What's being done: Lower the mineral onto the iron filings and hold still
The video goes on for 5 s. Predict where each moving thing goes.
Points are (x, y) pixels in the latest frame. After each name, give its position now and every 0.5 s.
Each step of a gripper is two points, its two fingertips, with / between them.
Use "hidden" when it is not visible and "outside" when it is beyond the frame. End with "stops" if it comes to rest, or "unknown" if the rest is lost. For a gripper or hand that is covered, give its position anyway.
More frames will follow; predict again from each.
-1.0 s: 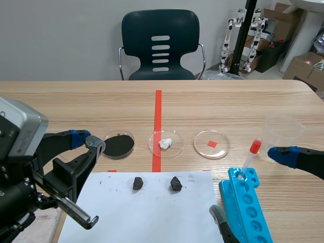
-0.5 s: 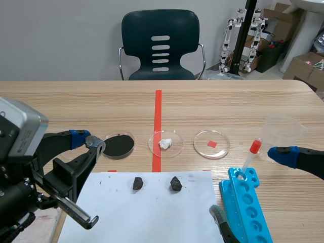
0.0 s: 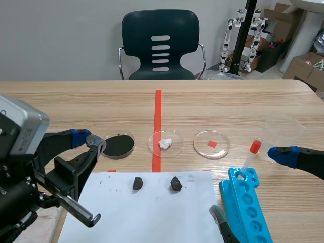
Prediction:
gray mineral stone: (94, 140) (87, 171) (91, 158) (98, 149) (108, 144) (118, 139) (118, 142) (118, 144) (118, 145) (116, 143) (105, 129)
robot's left gripper: (92, 138)/(99, 142) (88, 169)/(94, 172) (93, 143)/(100, 143) (115, 146)/(121, 145) (118, 139)/(124, 138) (120, 135)/(126, 135) (119, 140)/(124, 139) (118, 141)/(124, 140) (118, 141)/(124, 141) (117, 142)/(123, 141) (112, 127)/(118, 126)

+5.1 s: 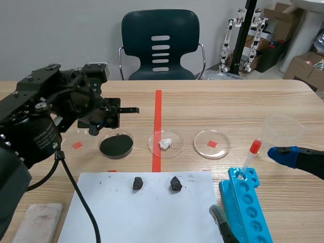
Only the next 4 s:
gray mineral stone: (103, 127) (103, 104) (112, 108) (99, 140) (91, 164) (90, 169) stops
robot's left gripper: (110, 120)/(116, 120) (90, 87)/(98, 87) (125, 110)/(132, 116) (95, 141)/(101, 147) (90, 164)/(97, 172) (90, 165)/(97, 172) (90, 165)/(97, 172) (89, 164)/(96, 171) (89, 167)/(96, 174)

